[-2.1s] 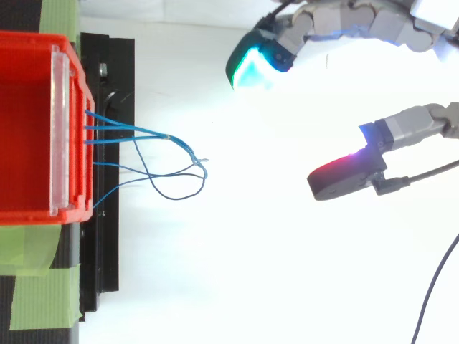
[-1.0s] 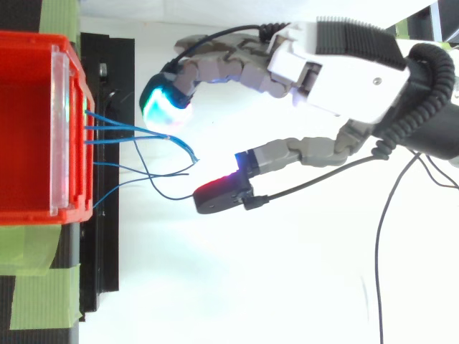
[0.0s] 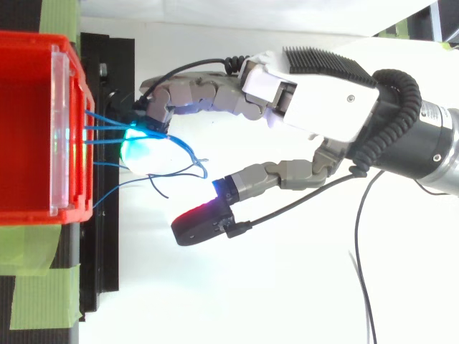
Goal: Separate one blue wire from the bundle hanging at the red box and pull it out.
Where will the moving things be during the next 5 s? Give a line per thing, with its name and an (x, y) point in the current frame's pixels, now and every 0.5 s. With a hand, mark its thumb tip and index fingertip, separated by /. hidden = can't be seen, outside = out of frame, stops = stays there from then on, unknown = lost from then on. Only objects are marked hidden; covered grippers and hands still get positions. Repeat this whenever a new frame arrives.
blue wire bundle: (149, 149) (149, 149) (149, 149) (156, 144) (154, 139) (150, 141) (151, 139) (151, 140) stops
robot hand with glowing fingertips: (174, 219)/(138, 168) (181, 216)/(151, 173) (179, 206)/(147, 166) (176, 197)/(142, 157) (175, 178)/(143, 142) (177, 158)/(147, 125) (175, 152)/(151, 121) (172, 157)/(149, 125) (169, 161)/(147, 128) (167, 165)/(145, 131) (168, 166)/(147, 133)

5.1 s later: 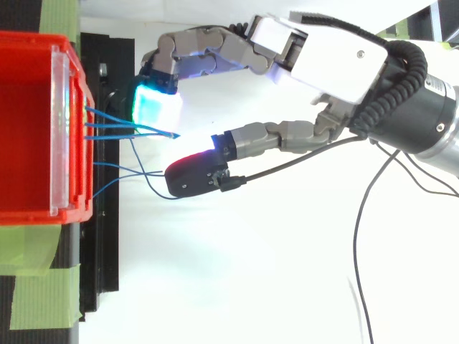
robot hand with glowing fingertips: (169, 166)/(148, 133) (169, 168)/(149, 135) (166, 170)/(146, 140) (166, 173)/(146, 145) (169, 175)/(149, 148) (170, 179)/(151, 152) (171, 179)/(151, 152) (172, 168)/(152, 140) (173, 148)/(153, 121) (172, 144)/(152, 116) (170, 152)/(147, 131)

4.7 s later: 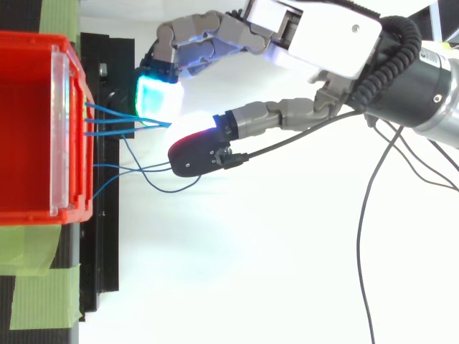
blue wire bundle: (149, 138) (151, 139) (150, 141) (160, 141) (165, 139) (168, 141) (170, 143) (167, 142) (168, 145) (200, 150) (211, 147)
robot hand with glowing fingertips: (172, 147)/(152, 121) (169, 155)/(144, 137) (169, 155)/(145, 141) (177, 154)/(151, 143) (185, 149)/(160, 140) (188, 150)/(165, 143) (190, 153)/(168, 147) (190, 153)/(170, 148) (190, 153)/(169, 148) (191, 149)/(170, 146) (191, 146)/(171, 145)

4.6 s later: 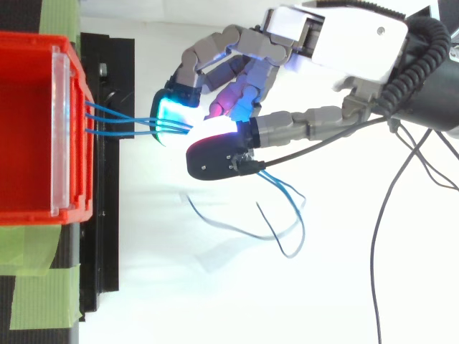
blue wire bundle: (208, 151) (212, 145) (216, 139) (200, 138) (178, 137) (178, 133) (192, 128) (208, 120) (226, 107) (235, 87) (235, 86)
robot hand with glowing fingertips: (191, 148)/(171, 145) (190, 146)/(171, 145) (190, 144)/(172, 144) (190, 144)/(172, 143) (191, 143)/(171, 143) (198, 138)/(176, 139) (209, 130)/(185, 131) (222, 117)/(196, 120) (239, 96)/(208, 104) (257, 75)/(221, 87) (258, 77)/(224, 86)

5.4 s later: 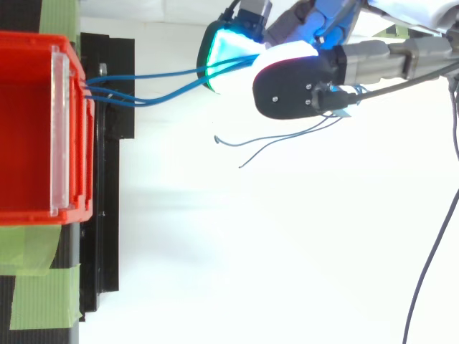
blue wire bundle: (233, 85) (235, 82) (240, 75) (243, 73) (245, 74) (246, 76) (245, 77) (244, 77) (244, 77) (243, 78) (243, 82)
robot hand with glowing fingertips: (257, 80)/(223, 89) (257, 75)/(224, 84) (272, 65)/(235, 76) (280, 65)/(240, 74) (283, 71)/(243, 76) (286, 78)/(244, 77) (286, 81)/(253, 82) (285, 77)/(257, 84) (284, 72)/(259, 85) (284, 67)/(259, 85) (283, 63)/(256, 84)

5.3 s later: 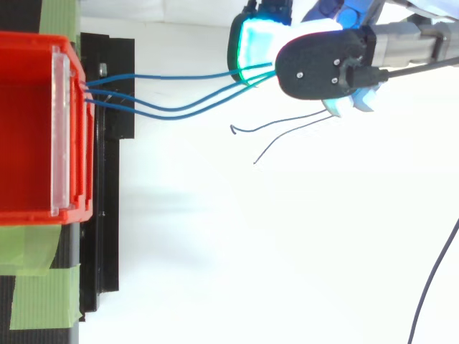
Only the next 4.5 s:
blue wire bundle: (242, 87) (242, 89) (239, 93) (237, 97) (239, 99) (241, 102) (239, 103) (237, 103) (237, 104) (239, 107)
robot hand with glowing fingertips: (280, 61)/(255, 82) (286, 72)/(258, 84) (290, 100)/(259, 91) (290, 110)/(260, 96) (290, 106)/(262, 98) (289, 101)/(263, 100) (291, 109)/(263, 101) (293, 120)/(264, 101) (296, 118)/(264, 102) (294, 105)/(263, 102)

